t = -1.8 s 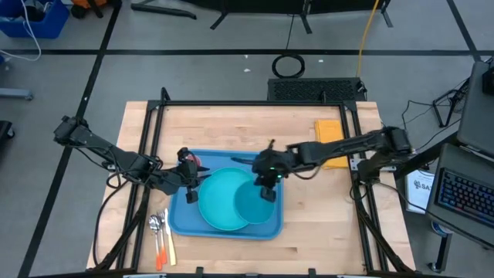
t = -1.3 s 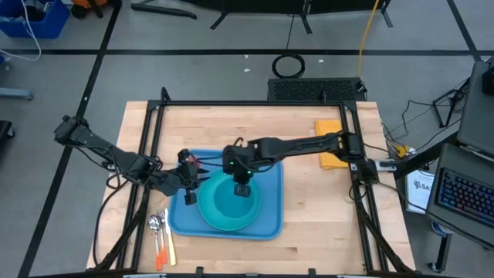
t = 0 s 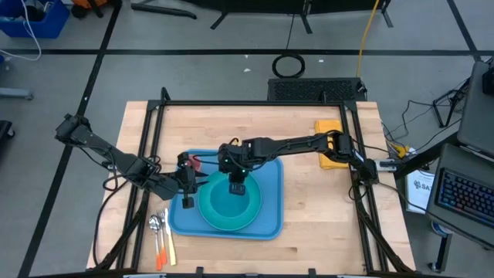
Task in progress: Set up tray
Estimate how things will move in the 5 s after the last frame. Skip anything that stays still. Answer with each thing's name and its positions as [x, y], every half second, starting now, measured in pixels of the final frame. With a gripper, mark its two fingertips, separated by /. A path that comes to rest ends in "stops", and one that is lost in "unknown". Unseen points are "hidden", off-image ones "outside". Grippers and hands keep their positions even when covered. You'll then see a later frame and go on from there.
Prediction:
robot's right gripper: [230, 182]/[230, 182] [232, 182]/[232, 182] [230, 183]/[231, 180] [226, 183]/[227, 178] [228, 186]/[228, 180] [223, 189]/[224, 183] [217, 189]/[218, 184] [218, 190]/[218, 184] [218, 191]/[217, 185] [241, 186]/[240, 179] [264, 201]/[264, 201]

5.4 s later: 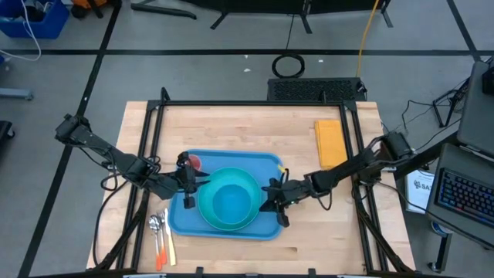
small blue bowl: [232, 204] [232, 204] [232, 204] [228, 205] [226, 205] [226, 205] [226, 205] [226, 205] [223, 204] stops
robot's left gripper: [210, 175]/[211, 181] [210, 175]/[211, 181] [210, 175]/[211, 181] [210, 175]/[211, 181] [210, 180]/[210, 185] [214, 194]/[214, 199] [220, 203]/[220, 205] [219, 202]/[219, 202] [221, 194]/[221, 195] [226, 195]/[226, 196] [230, 192]/[230, 192]

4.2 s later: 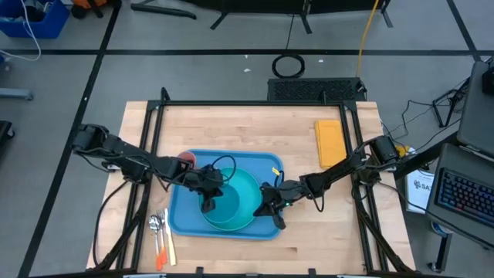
robot's left gripper: [223, 194]/[223, 195] [228, 193]/[228, 194] [232, 191]/[232, 191] [236, 189]/[236, 189] [239, 187]/[239, 188] [243, 183]/[243, 183] [233, 193]/[233, 194] [208, 199]/[208, 200] [196, 201]/[196, 202] [197, 201]/[197, 201] [201, 201]/[201, 201]
robot's right gripper: [254, 215]/[254, 215] [253, 214]/[253, 214] [253, 213]/[253, 213] [253, 213]/[253, 213] [253, 213]/[253, 213] [252, 210]/[252, 210] [259, 208]/[259, 208] [265, 204]/[265, 204] [263, 202]/[263, 202] [260, 201]/[260, 201] [258, 199]/[258, 199]

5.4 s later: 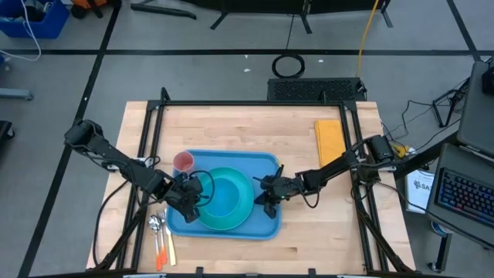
robot's left gripper: [201, 200]/[201, 200] [201, 198]/[201, 200] [201, 191]/[201, 191] [204, 181]/[204, 181] stops
robot's right gripper: [254, 202]/[254, 202] [255, 204]/[255, 204] [255, 197]/[255, 197] [253, 180]/[253, 180] [269, 167]/[271, 162] [304, 168]/[311, 160] [322, 170]/[330, 163] [321, 170]/[328, 163] [327, 170]/[335, 163] [330, 169]/[334, 165] [330, 167]/[330, 167]

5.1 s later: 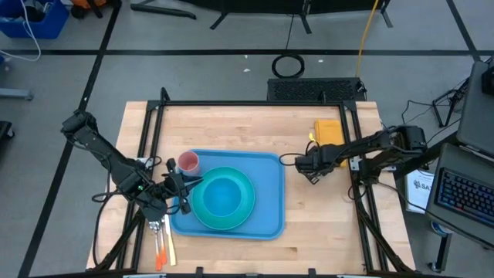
folded yellow napkin: [331, 144] [326, 148] [309, 155] [296, 172] [290, 185] [287, 191] [285, 194] stops
robot's right gripper: [328, 167]/[328, 167] [318, 166]/[318, 166] [296, 173]/[296, 173] [284, 187]/[284, 187] [280, 203]/[280, 203] [276, 217]/[276, 217] [272, 222]/[272, 218] [276, 218]/[277, 212] [292, 200]/[294, 196] [303, 191]/[307, 189] [296, 183]/[299, 181]

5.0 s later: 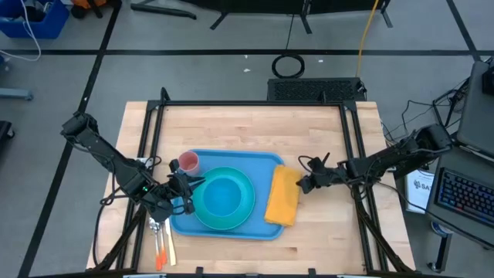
folded yellow napkin: [283, 195] [278, 198] [276, 198] [276, 197] [276, 196] [276, 196] [276, 196] [273, 195] [271, 194] stops
robot's right gripper: [296, 183]/[299, 181] [290, 182]/[292, 180] [286, 180]/[286, 179] [282, 178]/[282, 178] [283, 178]/[284, 177] [280, 180]/[281, 175] [278, 196]/[278, 194] [274, 199]/[274, 199] [265, 195]/[265, 195] [271, 198]/[271, 198] [269, 197]/[269, 197]

